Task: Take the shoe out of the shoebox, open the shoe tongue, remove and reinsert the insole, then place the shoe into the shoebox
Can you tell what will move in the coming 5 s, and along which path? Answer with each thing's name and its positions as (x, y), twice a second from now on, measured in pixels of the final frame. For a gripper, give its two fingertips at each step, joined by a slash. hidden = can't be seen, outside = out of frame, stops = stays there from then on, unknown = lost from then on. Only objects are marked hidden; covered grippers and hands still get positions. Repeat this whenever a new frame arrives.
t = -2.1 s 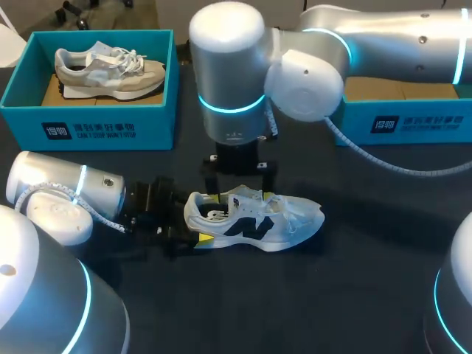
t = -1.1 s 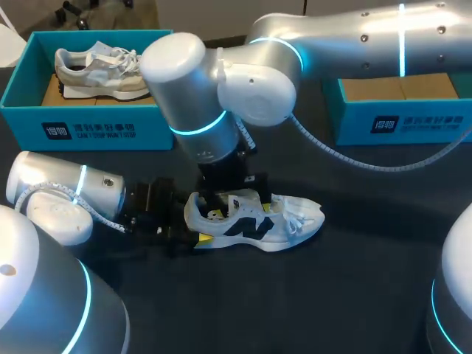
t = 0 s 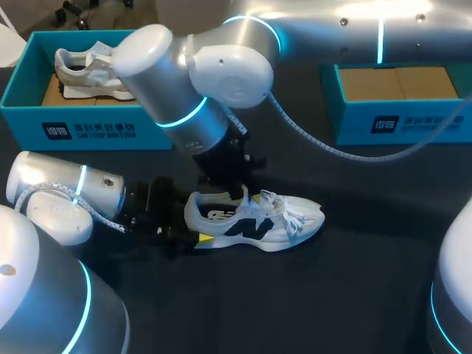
robot's right gripper: (251, 204)/(258, 202) (275, 201)/(276, 200) (302, 201)/(303, 201) (311, 215)/(316, 214) (300, 210)/(325, 207) (286, 194)/(313, 190) (267, 180)/(284, 175) (250, 176)/(251, 176) (233, 178)/(233, 178) (228, 194)/(228, 194) (231, 196)/(231, 196)

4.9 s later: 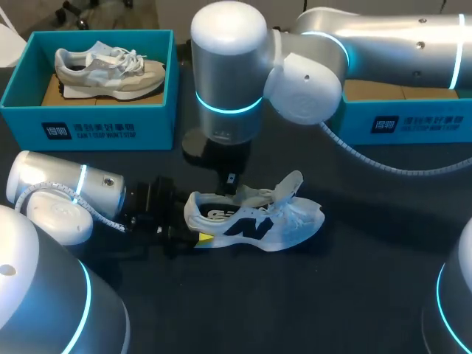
robot's right gripper: (231, 196)/(231, 196) (231, 196)/(231, 196) (234, 203)/(234, 203) (239, 210)/(239, 210) (243, 209)/(243, 209) (238, 214)/(242, 203) (235, 216)/(239, 203) (231, 224)/(234, 212) (230, 222)/(231, 221) (242, 218)/(242, 218) (248, 205)/(249, 205)

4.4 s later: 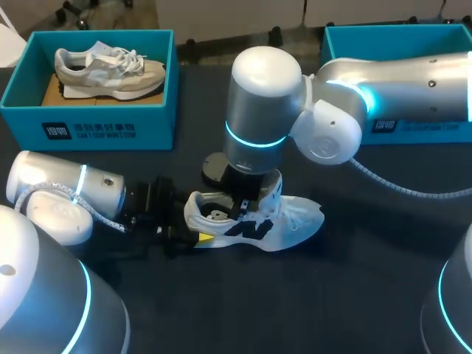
black insole: (255, 219) (254, 214) (253, 209) (249, 203) (240, 201) (237, 201) (237, 201) (237, 201) (237, 201) (237, 201) (236, 197)
robot's right gripper: (239, 220)/(239, 219) (250, 210)/(250, 210) (245, 195)/(245, 195) (236, 184)/(236, 184) (222, 185)/(222, 184) (217, 194)/(217, 175) (228, 190)/(230, 169) (225, 194)/(228, 174) (216, 195)/(218, 184) (212, 199)/(213, 191) (214, 194)/(214, 194)

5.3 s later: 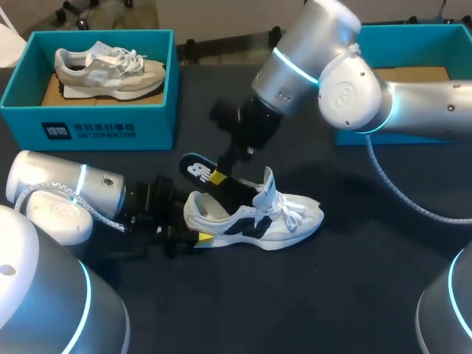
black insole: (235, 194) (236, 180) (237, 166) (239, 155) (243, 145) (249, 129) (263, 108) (292, 81) (308, 74) (315, 68) (322, 59)
robot's right gripper: (213, 181)/(213, 180) (215, 155)/(215, 154) (219, 136)/(220, 135) (224, 112)/(224, 111) (227, 114)/(227, 113) (237, 93)/(238, 92) (255, 72)/(255, 71) (284, 53)/(284, 52) (307, 46)/(307, 45) (308, 46)/(308, 45) (318, 21)/(318, 21)

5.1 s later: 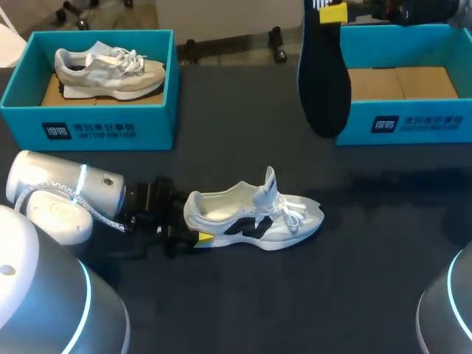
black insole: (324, 58) (325, 49) (323, 44) (321, 55) (322, 77) (319, 91) (315, 98) (313, 102) stops
robot's left gripper: (212, 209)/(212, 237) (212, 209)/(212, 237) (212, 209)/(212, 237) (212, 209)/(212, 237) (212, 209)/(212, 237) (212, 209)/(212, 237) (212, 209)/(212, 237) (212, 209)/(212, 237) (208, 206)/(208, 237) (199, 203)/(197, 235) (198, 198)/(194, 231)
robot's right gripper: (319, 16)/(319, 16) (321, 10)/(321, 10) outside (318, 5)/(317, 6) (315, 27)/(314, 28) (312, 42)/(312, 43) (307, 56)/(307, 56) stops

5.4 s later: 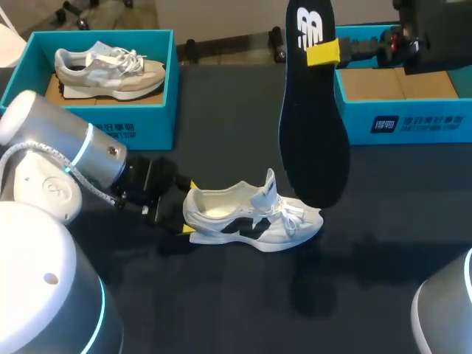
robot's left gripper: (198, 197)/(193, 230) (197, 188)/(191, 224) (194, 179)/(191, 214) (196, 177)/(192, 212) (206, 180)/(201, 216) (209, 179)/(203, 215) (209, 179)/(204, 215) (210, 179)/(206, 214) (221, 170)/(216, 204) (237, 176)/(234, 198) (242, 187)/(240, 201)

